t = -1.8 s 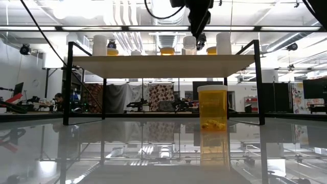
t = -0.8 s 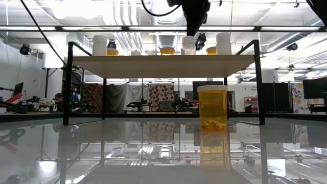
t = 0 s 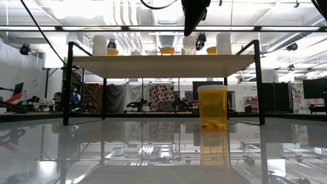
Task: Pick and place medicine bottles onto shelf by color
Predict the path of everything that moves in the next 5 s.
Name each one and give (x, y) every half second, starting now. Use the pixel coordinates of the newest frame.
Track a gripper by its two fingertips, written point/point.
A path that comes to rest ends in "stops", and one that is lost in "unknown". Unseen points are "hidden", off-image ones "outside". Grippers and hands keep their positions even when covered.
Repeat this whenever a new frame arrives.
robot's left gripper: outside outside outside outside outside outside outside outside outside outside (217, 66)/(242, 60)
robot's right gripper: (187, 39)/(187, 39) (186, 42)/(186, 42) (191, 34)/(191, 34) (192, 48)/(192, 48) (193, 39)/(193, 39) outside outside outside outside outside outside

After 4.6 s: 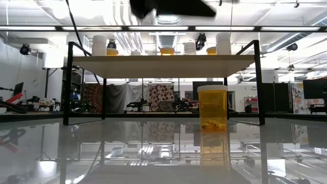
large amber pill bottle: (213, 108) (213, 108) (213, 108) (213, 108) (213, 108) (213, 108) (208, 107) (215, 83) (190, 36) (161, 30) (160, 41)
robot's left gripper: (217, 12)/outside (215, 70)/(242, 64) (207, 82)/(241, 77) (205, 87)/(238, 83) (197, 100)/(228, 97) (199, 98)/(228, 95) (202, 98)/(223, 96) (206, 94)/(223, 92) outside (157, 26)/(168, 23) (153, 42)/(165, 39)

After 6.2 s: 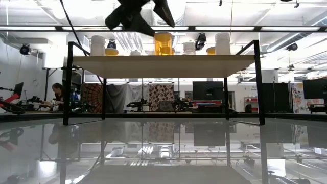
robot's left gripper: (157, 35)/(173, 26) (168, 19)/(174, 11) (157, 41)/(157, 41) (162, 42)/(162, 42) (166, 34)/(166, 34) outside outside outside outside stops

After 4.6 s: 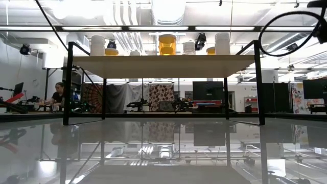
pink Pepto-Bismol bottle: hidden hidden hidden (325, 79) (267, 78) (225, 83) (223, 89) (230, 97) (230, 103) stops
robot's right gripper: outside outside outside outside (255, 74)/(255, 75) (217, 76)/(218, 77) (219, 83)/(220, 83) (224, 86)/(223, 87) (228, 69)/(222, 71) (250, 33)/(241, 31) outside

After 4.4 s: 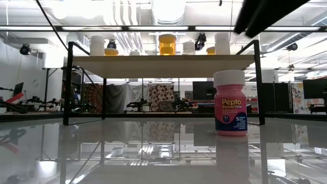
pink Pepto-Bismol bottle: (230, 103) (230, 103) (230, 103) (230, 103) (230, 103) (230, 103) (230, 103) (230, 103) (230, 103) (217, 59) (189, 3)
robot's left gripper: outside outside outside outside outside (226, 57)/(250, 52) (226, 72)/(249, 68) (224, 78)/(247, 75) (227, 79)/(243, 76) (232, 72)/(246, 68) outside
robot's right gripper: (247, 40)/(237, 38) outside outside outside outside outside outside outside outside outside outside

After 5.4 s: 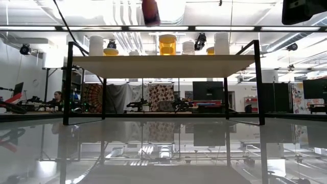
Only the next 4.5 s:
pink Pepto-Bismol bottle: (150, 10) (141, 21) (135, 22) (129, 22) (130, 28) (130, 33) (132, 41) (132, 45) stops
robot's left gripper: outside (136, 8)/(144, 6) (125, 5)/outside (127, 13)/(134, 8) (127, 16)/(134, 12) (129, 23)/(137, 20) (130, 30)/(139, 27) (130, 38)/(138, 35) stops

